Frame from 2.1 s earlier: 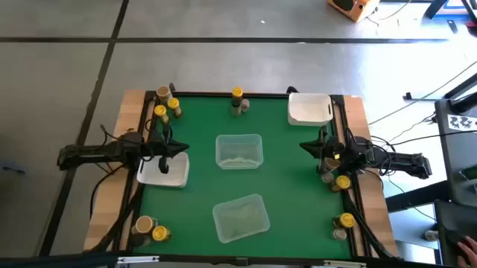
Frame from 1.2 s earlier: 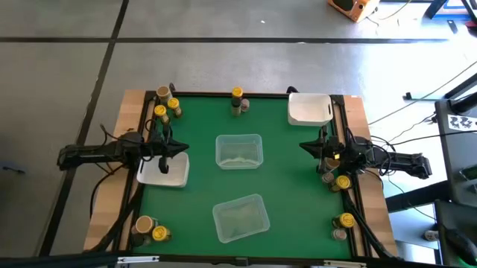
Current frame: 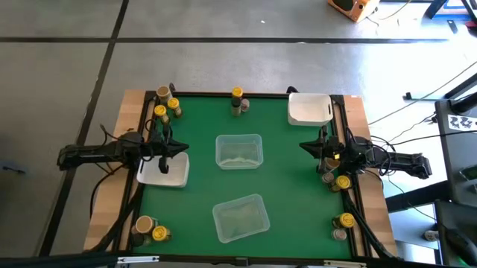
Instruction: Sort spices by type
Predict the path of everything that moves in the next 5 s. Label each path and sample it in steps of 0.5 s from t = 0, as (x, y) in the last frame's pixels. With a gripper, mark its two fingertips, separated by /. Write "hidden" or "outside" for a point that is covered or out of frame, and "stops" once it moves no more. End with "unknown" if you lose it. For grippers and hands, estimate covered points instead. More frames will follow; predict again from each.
robot's left gripper: (189, 147)/(189, 147) (189, 147)/(189, 147) (189, 147)/(189, 147) (187, 144)/(187, 144) (181, 136)/(181, 136) (176, 134)/(176, 134) stops
robot's right gripper: (299, 145)/(299, 145) (299, 145)/(299, 145) (299, 145)/(299, 145) (301, 140)/(301, 140) (312, 131)/(312, 130) (320, 132)/(320, 132) (328, 153)/(329, 152) (327, 162)/(339, 152) (326, 164)/(340, 153) (323, 167)/(336, 157) (324, 170)/(335, 160)

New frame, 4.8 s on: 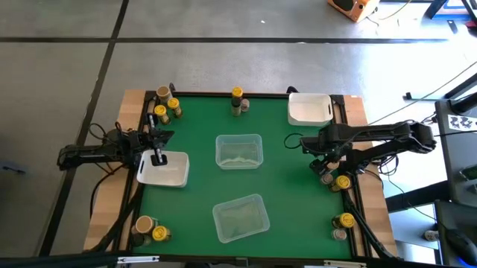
white spice bottle with tan lid: (329, 165) (327, 159) (324, 148) (320, 122) (316, 105) (310, 105) (304, 105) (299, 105) stops
robot's right gripper: (324, 170)/(335, 160) (325, 169)/(334, 160) (317, 149)/(327, 138) (317, 122)/(329, 113) (312, 109)/(324, 101) (303, 109)/(313, 100) (297, 111)/(307, 103) (297, 111)/(308, 100) (305, 110)/(316, 99) (309, 119)/(321, 107) (310, 133)/(322, 121)

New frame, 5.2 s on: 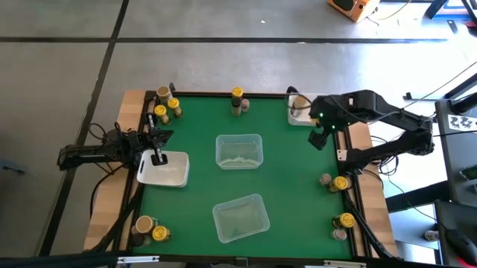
robot's right gripper: (311, 141)/(321, 127) (314, 160)/(323, 146) (315, 174)/(324, 161) (317, 181)/(327, 168) (320, 185)/(330, 173) (321, 188)/(330, 176) (323, 185)/(327, 178) (300, 172)/(304, 164) (281, 161)/(284, 152) (262, 153)/(264, 144) (256, 149)/(257, 141)

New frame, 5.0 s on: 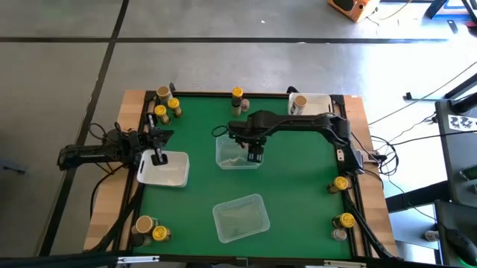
robot's left gripper: (173, 132)/(173, 132) (173, 132)/(173, 132) (173, 132)/(173, 132) (173, 132)/(173, 132) (172, 132)/(173, 132) (173, 129)/(173, 130) (177, 121)/(180, 132) (187, 108)/(194, 118) (183, 93)/(194, 101) (181, 96)/(191, 102) (171, 95)/(182, 99)
robot's right gripper: (256, 149)/(257, 141) (254, 150)/(255, 142) (253, 149)/(255, 141) (253, 150)/(255, 142) (252, 151)/(254, 138) (254, 157)/(255, 142) (265, 155)/(267, 139) (267, 127)/(273, 112) (270, 110)/(279, 98) (274, 116)/(282, 103) (274, 115)/(282, 103)

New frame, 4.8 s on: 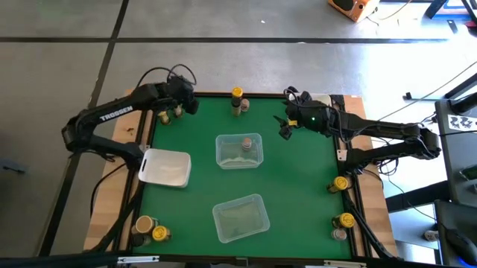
robot's left gripper: (175, 94)/(187, 98) (169, 96)/(180, 99) (168, 99)/(179, 102) (169, 102)/(180, 105) (172, 104)/(181, 108) (181, 103)/(190, 108) (181, 123)/(189, 130) (174, 146)/(182, 154) (173, 151)/(180, 161) (168, 154)/(175, 164) (174, 156)/(181, 165)

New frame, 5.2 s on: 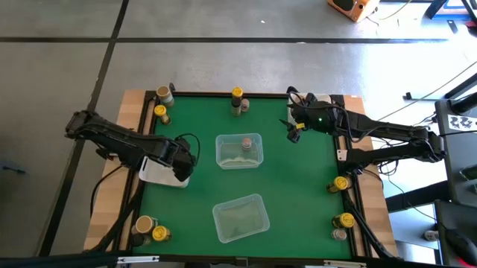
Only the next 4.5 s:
robot's left gripper: (173, 155)/(181, 164) (173, 151)/(181, 161) (173, 132)/(183, 141) (165, 115)/(176, 123) (157, 110)/(169, 115) (154, 107)/(166, 111) (153, 105)/(164, 109) (154, 106)/(166, 110) (153, 107)/(165, 111) (156, 110)/(168, 113)

